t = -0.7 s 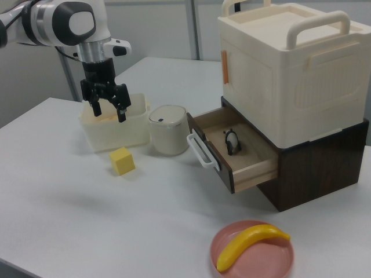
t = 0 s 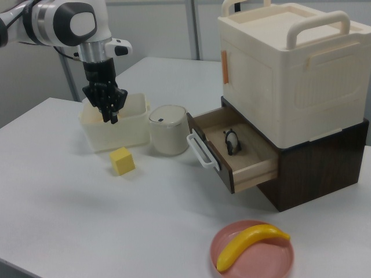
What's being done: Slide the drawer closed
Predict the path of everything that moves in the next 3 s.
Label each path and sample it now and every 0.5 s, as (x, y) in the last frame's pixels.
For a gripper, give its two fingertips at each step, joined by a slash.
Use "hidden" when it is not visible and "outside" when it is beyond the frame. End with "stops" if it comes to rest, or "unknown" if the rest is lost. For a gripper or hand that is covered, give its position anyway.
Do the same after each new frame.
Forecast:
wooden drawer with white handle: (237, 148) (237, 148) (237, 148) (249, 144) (261, 140) (267, 138) (274, 136)
black and white penguin toy: (232, 142) (232, 142) (232, 142) (243, 139) (252, 136) hidden hidden
gripper: (115, 123)/(108, 121) (124, 124)/(122, 123) (163, 146)/(161, 145) (195, 156)/(193, 154) (223, 144)/(222, 142) (233, 138)/(232, 136) (194, 138)/(192, 137)

